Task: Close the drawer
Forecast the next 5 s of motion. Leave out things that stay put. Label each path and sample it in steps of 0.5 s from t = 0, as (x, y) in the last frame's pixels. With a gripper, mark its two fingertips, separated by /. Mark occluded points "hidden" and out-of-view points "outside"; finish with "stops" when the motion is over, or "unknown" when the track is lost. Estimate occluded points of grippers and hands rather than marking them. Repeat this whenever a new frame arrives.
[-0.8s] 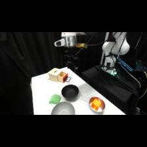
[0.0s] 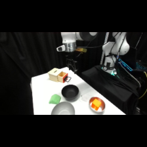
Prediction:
wooden drawer with red front and black handle: (62, 77) (62, 77) (62, 77) (62, 77) (62, 77) (62, 77) (62, 77) (62, 77) (61, 77) (59, 76) (57, 75)
gripper: (70, 70)/(75, 73) (71, 71)/(73, 75) (70, 72)/(70, 76) (70, 74)/(69, 78) (70, 76)/(67, 80) (69, 77)/(66, 81) (68, 79)/(65, 83) (67, 79)/(63, 83) (67, 78)/(63, 82) (64, 77)/(60, 80) (61, 75)/(56, 78)

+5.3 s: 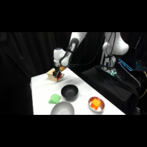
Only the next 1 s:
gripper: (60, 74)/(56, 77) (60, 73)/(56, 76) (61, 65)/(58, 68)

